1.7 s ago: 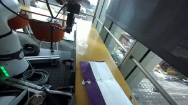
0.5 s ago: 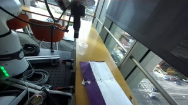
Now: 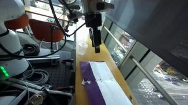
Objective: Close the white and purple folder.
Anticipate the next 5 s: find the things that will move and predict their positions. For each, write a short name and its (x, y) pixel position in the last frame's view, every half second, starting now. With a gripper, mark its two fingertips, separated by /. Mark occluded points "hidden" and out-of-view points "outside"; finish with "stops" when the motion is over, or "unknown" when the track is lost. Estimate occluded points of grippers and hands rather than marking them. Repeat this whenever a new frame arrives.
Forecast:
gripper: (98, 52)/(95, 47) (113, 67)/(106, 57) (116, 68)/(108, 58) (116, 77)/(109, 66) (123, 90)/(116, 76) outside/(119, 90) outside/(119, 93) outside/(117, 97) outside/(116, 98) outside/(116, 99) (119, 104)/(117, 99)

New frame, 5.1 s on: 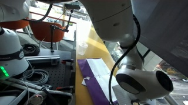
white and purple folder: (101, 81) (103, 82) (104, 83) (108, 86) (112, 89) (114, 91) (112, 92) (110, 92) stops
gripper: (119, 101)/(118, 98) (123, 87)/(123, 87) (132, 90)/(132, 90) (150, 85)/(150, 85) (139, 81)/(139, 80) (129, 76)/(129, 76) (120, 75)/(115, 70) (123, 62)/(115, 55) (124, 54)/(117, 46) (108, 44)/(103, 37) (95, 44)/(91, 38)

